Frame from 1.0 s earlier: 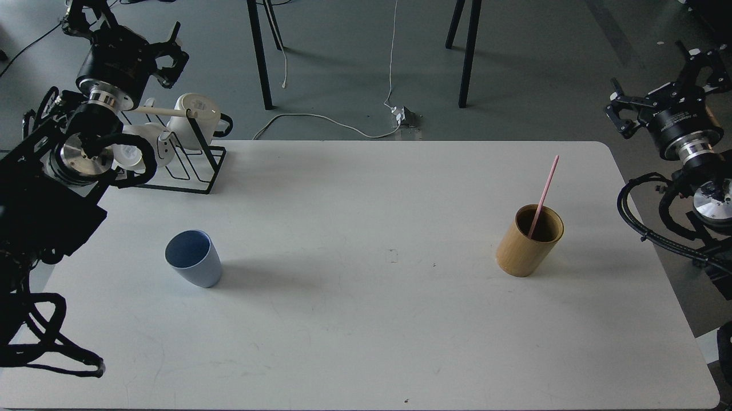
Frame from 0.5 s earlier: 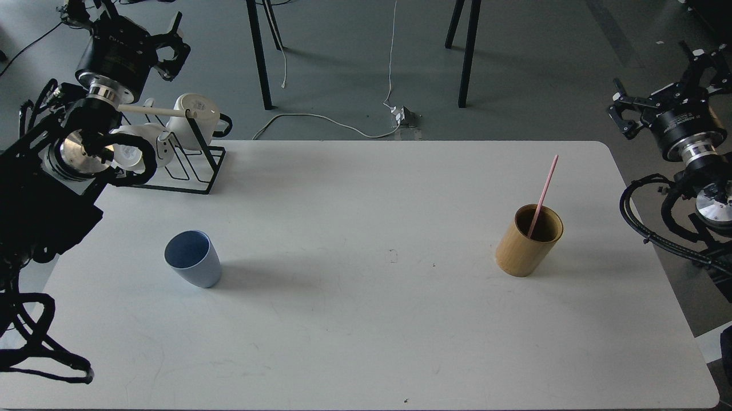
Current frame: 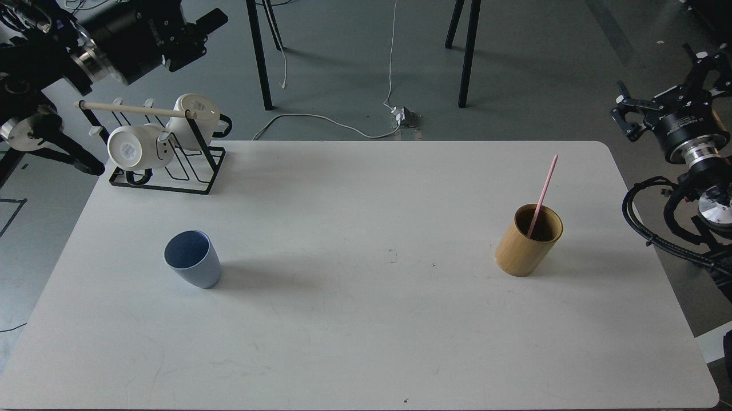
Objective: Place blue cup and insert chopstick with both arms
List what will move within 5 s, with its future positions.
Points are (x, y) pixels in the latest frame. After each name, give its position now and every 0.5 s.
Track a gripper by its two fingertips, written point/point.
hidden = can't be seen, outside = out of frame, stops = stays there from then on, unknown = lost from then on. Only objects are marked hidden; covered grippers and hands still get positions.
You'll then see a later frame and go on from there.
blue cup: (193, 258) (193, 258) (193, 258) (193, 258) (234, 237) (285, 211) (358, 232) (381, 258) stops
robot's left gripper: outside/(225, 40) (199, 172)/(165, 154) (176, 233)/(156, 219) (184, 239)/(172, 230) (185, 237)/(184, 236) (266, 182)/(265, 181) (378, 218)/(377, 217) (372, 238)/(369, 234) (386, 228)/(359, 199) (363, 56)/(336, 83) outside/(239, 1)
robot's right gripper: (680, 44)/(620, 78) (682, 38)/(620, 74) (699, 38)/(635, 73) (703, 36)/(639, 72) (705, 36)/(640, 72) outside/(672, 16) outside outside/(680, 7) outside/(680, 16) outside/(675, 34) (608, 43)/(611, 86)

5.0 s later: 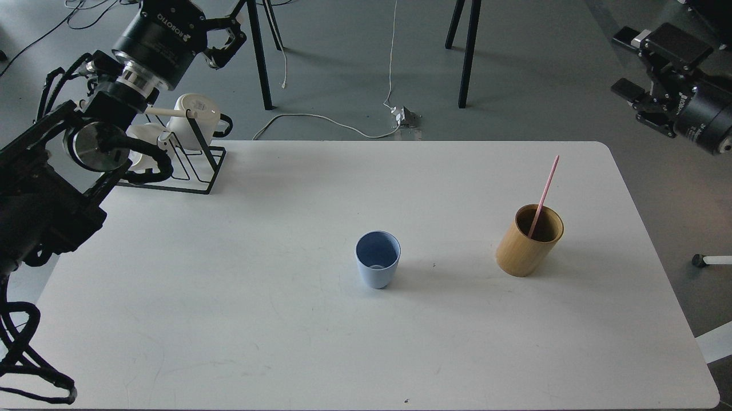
pink chopstick: (540, 207) (540, 207) (539, 193) (534, 125) (523, 66) (407, 161) (383, 196) (376, 209) (369, 222) stops
robot's left gripper: outside/(235, 2) (114, 28)/(172, 61) (107, 38)/(164, 71) (103, 34)/(160, 68) (101, 33)/(158, 68) (103, 31)/(160, 65) (102, 31)/(160, 65) (103, 31)/(161, 65) (101, 30)/(158, 64) (107, 32)/(164, 66) (122, 31)/(179, 62)
robot's right gripper: (604, 48)/(609, 89) (537, 167)/(567, 165) (525, 192)/(529, 192) (533, 165)/(534, 165) (509, 28)/(509, 28) (383, 147)/(383, 147) (375, 183)/(375, 183) (372, 191)/(382, 189) (382, 130)/(415, 131) outside/(507, 13) outside/(583, 24)

